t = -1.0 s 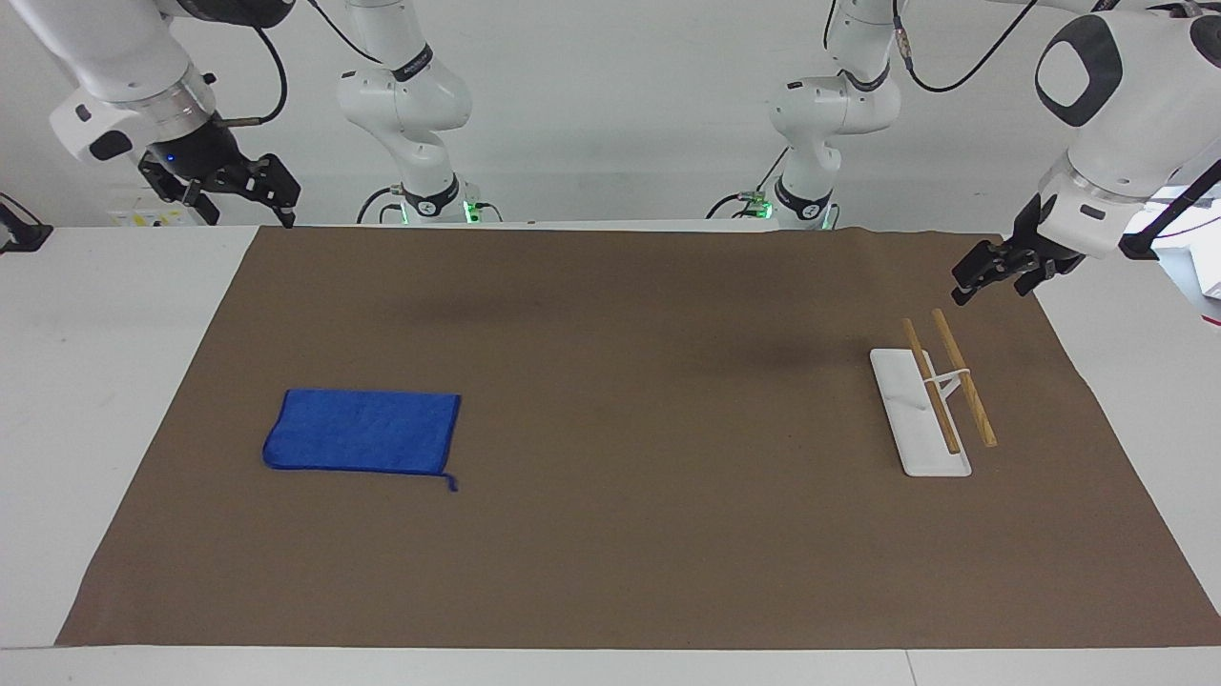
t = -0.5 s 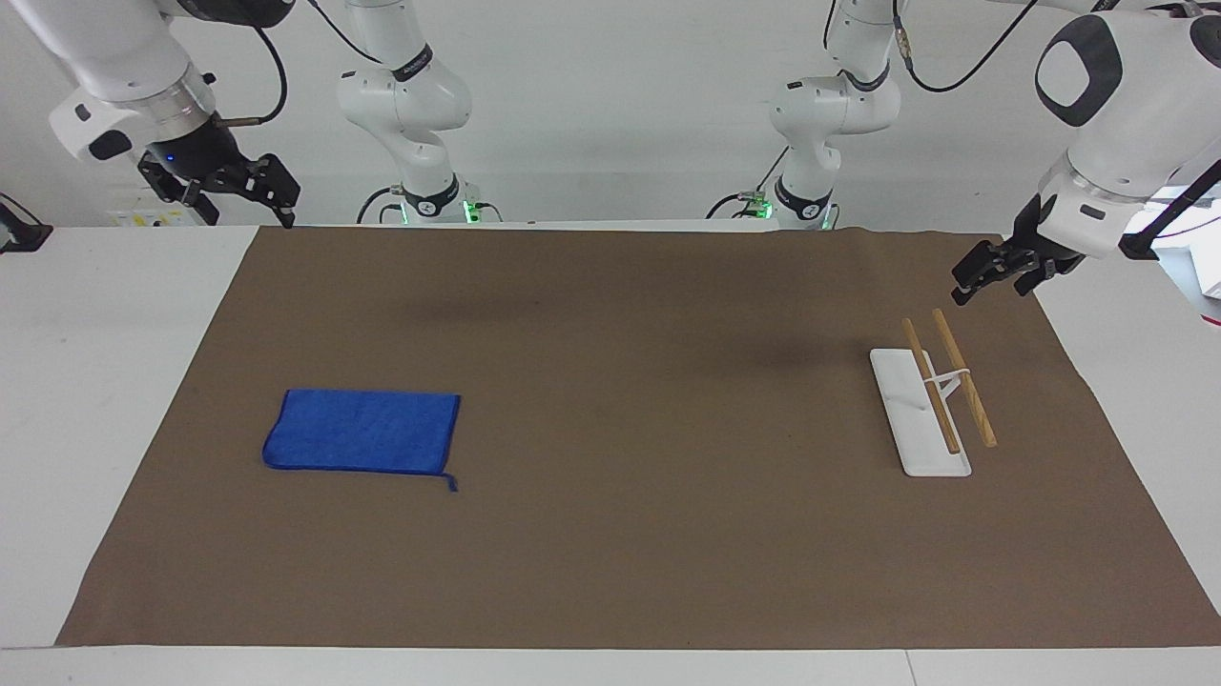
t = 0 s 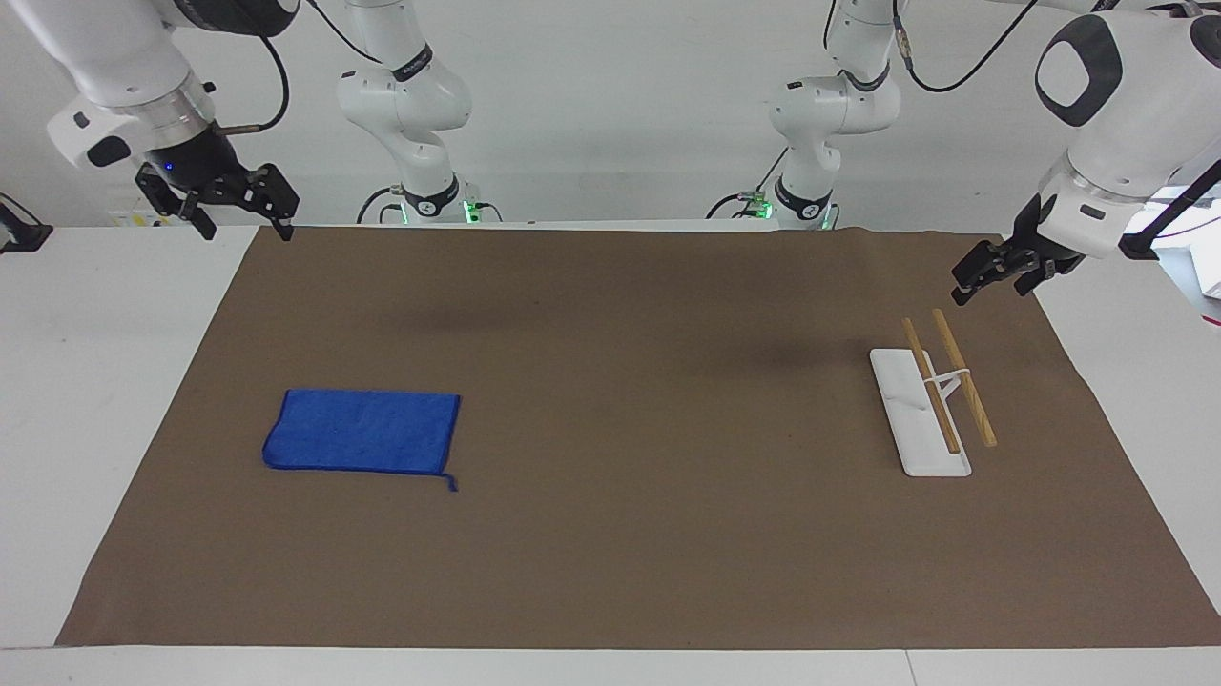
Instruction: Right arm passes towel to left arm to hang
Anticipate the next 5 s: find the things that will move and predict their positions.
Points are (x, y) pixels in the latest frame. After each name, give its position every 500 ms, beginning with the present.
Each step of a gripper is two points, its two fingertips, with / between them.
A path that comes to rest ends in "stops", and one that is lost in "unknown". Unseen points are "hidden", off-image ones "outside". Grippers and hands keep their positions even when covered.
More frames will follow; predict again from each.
blue towel: (363, 433) (363, 433) (363, 433) (364, 432) (370, 431) (389, 425) (433, 415) (558, 386) (631, 354) (659, 354) (664, 353)
robot's left gripper: (964, 298)/(1022, 289) (964, 298)/(1022, 289) (964, 298)/(1022, 289) (964, 298)/(1022, 289) (964, 298)/(1022, 289) (965, 298)/(1022, 289) (951, 280)/(1008, 271) (854, 299)/(889, 270) (779, 343)/(782, 301) (704, 354)/(706, 318) (711, 348)/(712, 342)
robot's right gripper: (216, 238)/(287, 239) (297, 377)/(361, 374) (331, 411)/(386, 408) (336, 418)/(386, 414) (351, 418)/(375, 416) (364, 416)/(370, 416) (418, 390)/(423, 390) (543, 361)/(547, 363) (623, 334)/(626, 337) (660, 330)/(663, 333) (659, 333)/(662, 335)

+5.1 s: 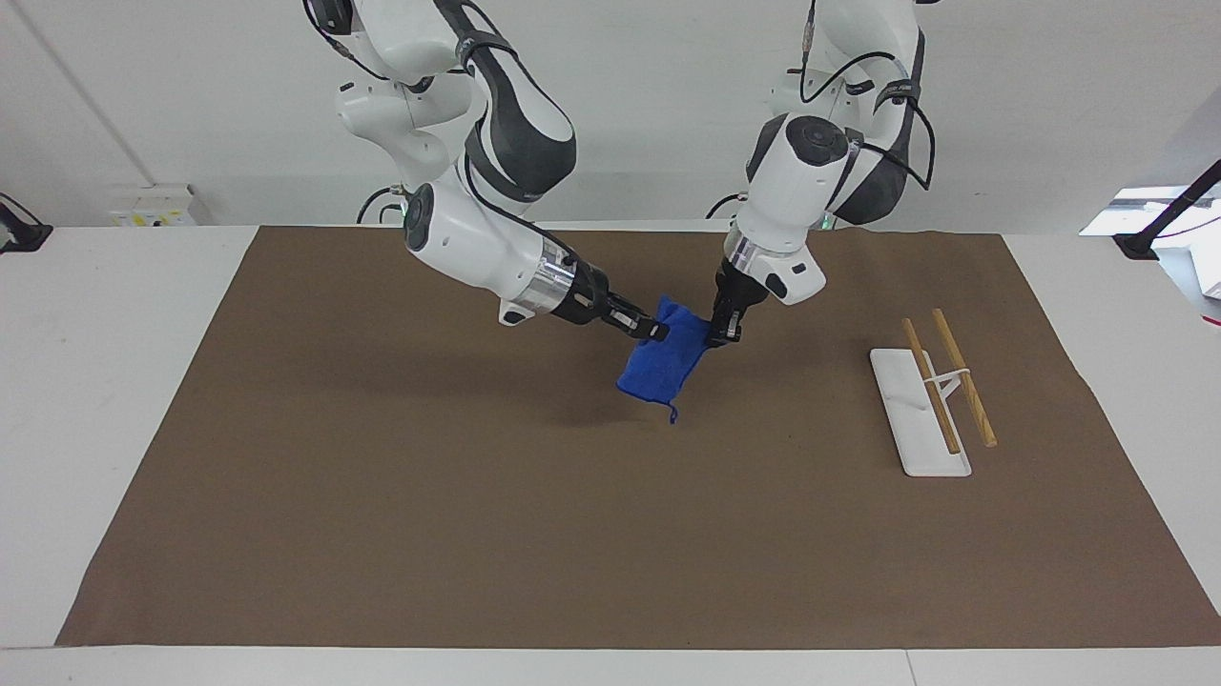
blue towel: (664, 353) (673, 355) (718, 362) (751, 376) (870, 361) (940, 379) (968, 382) (966, 387) (956, 392) (942, 396) (942, 396)
robot's left gripper: (712, 346)/(712, 344) (718, 346)/(718, 345) (729, 342)/(729, 342) (792, 326)/(792, 325) (921, 324)/(922, 323) (1060, 338)/(1060, 337) (1096, 348)/(1096, 347) (1059, 356)/(1059, 356) (1039, 361)/(1042, 354) (1019, 368)/(1039, 332) (963, 280)/(1018, 259)
robot's right gripper: (659, 333)/(662, 335) (657, 333)/(662, 336) (558, 369)/(602, 377) (370, 361)/(434, 364) (234, 246)/(311, 252) (221, 235)/(296, 240) (227, 232)/(300, 236) (231, 235)/(304, 239) (230, 234)/(303, 238) (236, 236)/(308, 239) (239, 237)/(311, 239)

